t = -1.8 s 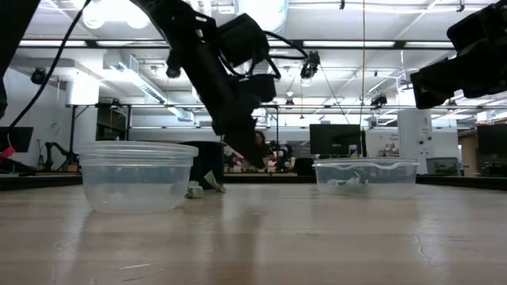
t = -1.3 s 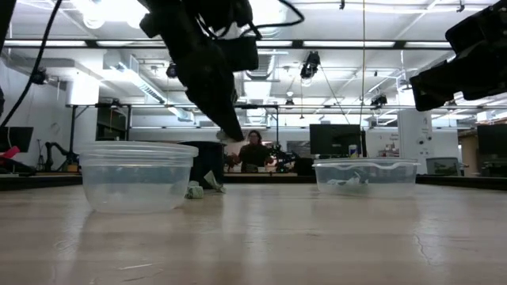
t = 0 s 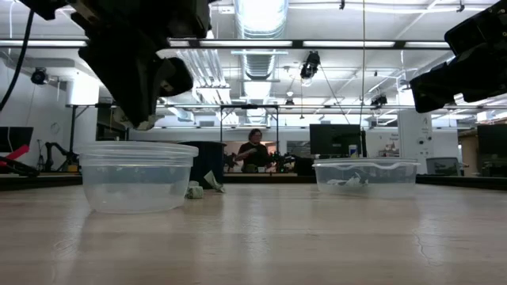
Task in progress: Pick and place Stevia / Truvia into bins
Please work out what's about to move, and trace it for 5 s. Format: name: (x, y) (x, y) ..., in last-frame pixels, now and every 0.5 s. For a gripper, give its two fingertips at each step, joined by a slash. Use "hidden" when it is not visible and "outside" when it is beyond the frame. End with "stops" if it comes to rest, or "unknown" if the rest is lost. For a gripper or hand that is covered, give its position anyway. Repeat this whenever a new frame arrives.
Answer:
crumpled green sweetener packet: (138, 120) (144, 148) (151, 176) (154, 192) stops
robot's left gripper: (148, 124)/(148, 124) (160, 129)/(155, 128) (173, 131)/(161, 128) (193, 122)/(183, 122) (226, 113)/(231, 115) (212, 131)/(222, 133) (211, 154)/(220, 158) (209, 163)/(217, 167) (211, 166)/(219, 170) (209, 177)/(218, 181) (217, 186)/(225, 191)

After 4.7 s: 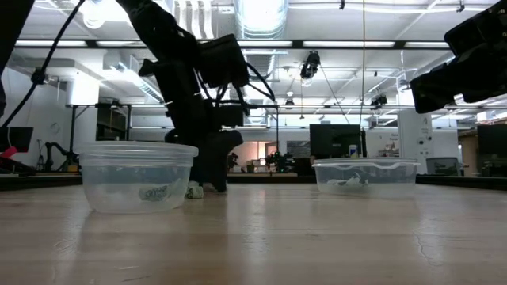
crumpled green sweetener packet: (215, 184) (222, 182) (230, 180) (231, 166) (227, 144) (223, 122) (183, 115) (168, 112) (174, 113) (174, 113) (196, 95)
robot's left gripper: (213, 185)/(222, 190) (217, 186)/(226, 191) (226, 186)/(226, 186) (230, 173)/(230, 173) (234, 146)/(234, 146) (218, 130)/(218, 130) (175, 129)/(175, 129) (146, 123)/(146, 123) (159, 124)/(159, 124) (158, 125)/(158, 125) (178, 113)/(178, 113)

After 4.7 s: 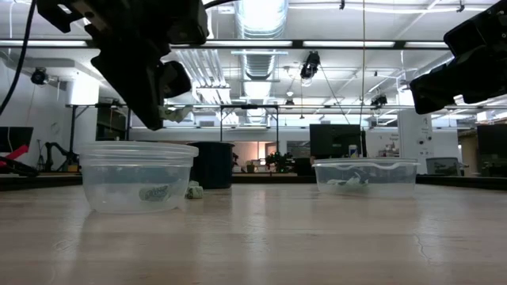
crumpled green sweetener packet: (174, 113) (211, 82) (186, 111) (158, 147) (143, 177) stops
robot's left gripper: (158, 125)/(158, 125) (196, 97)/(196, 97) (159, 129)/(159, 129) (154, 135)/(149, 133) (157, 120)/(139, 102) (195, 106)/(184, 100) (210, 111)/(197, 115) (212, 111)/(211, 120) (183, 131)/(188, 131) (173, 142)/(182, 140) (177, 167)/(186, 173)

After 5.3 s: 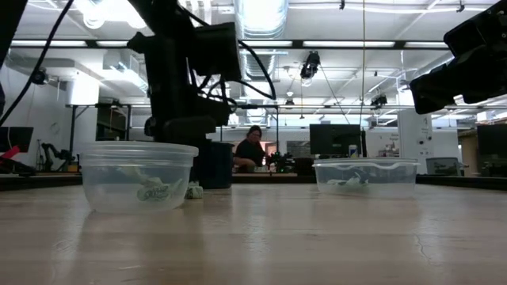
crumpled green sweetener packet: (174, 188) (174, 188) (183, 181) (216, 150) (219, 116) (171, 91) (161, 77) (161, 77) (161, 79) (159, 81) (172, 98)
robot's left gripper: (180, 179)/(190, 188) (185, 189)/(193, 195) (192, 189)/(192, 189) (231, 150)/(231, 150) (236, 103)/(235, 103) (184, 79)/(183, 78) (173, 72)/(172, 71) (176, 70)/(174, 69) (175, 71)/(174, 70) (169, 78)/(168, 77) (173, 78)/(168, 70)

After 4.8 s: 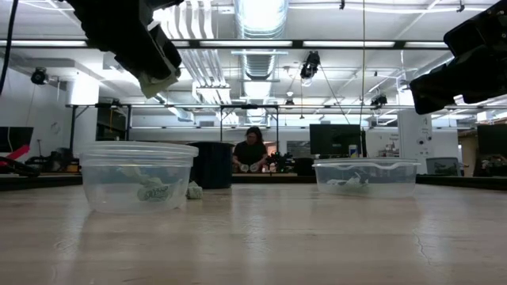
crumpled green sweetener packet: (158, 82) (192, 123) (227, 164) (255, 196) (255, 196) (255, 196) (255, 196) (256, 197) (262, 187) (265, 136) (239, 121)
robot's left gripper: (171, 75)/(170, 73) (172, 83)/(154, 54) (184, 80)/(161, 41) (225, 49)/outside (267, 65)/(262, 22) (255, 129)/(253, 116) (261, 177)/(258, 180) (260, 197)/(258, 205) (265, 194)/(265, 194) (271, 138)/(271, 138) (244, 123)/(244, 123)

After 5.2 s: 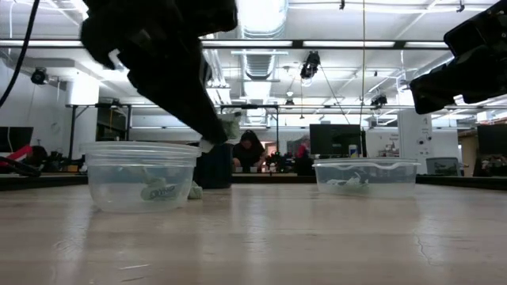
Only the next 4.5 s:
crumpled green sweetener packet: (147, 177) (147, 177) (147, 177) (147, 179) (145, 182) (144, 186) (144, 186) (144, 186) (143, 186) (139, 187)
crumpled green sweetener packet: (222, 131) (193, 85) (174, 128) (158, 156) (144, 172) (131, 188) (131, 188) (131, 188) (129, 188) (124, 187)
robot's left gripper: (222, 136)/(222, 136) (200, 92)/(199, 92) (169, 103)/(168, 103) (174, 101)/(171, 101) (206, 118)/(216, 114) (191, 142)/(196, 135) (202, 142)/(213, 134) (200, 184)/(213, 180) (194, 190)/(206, 187) (197, 170)/(206, 168)

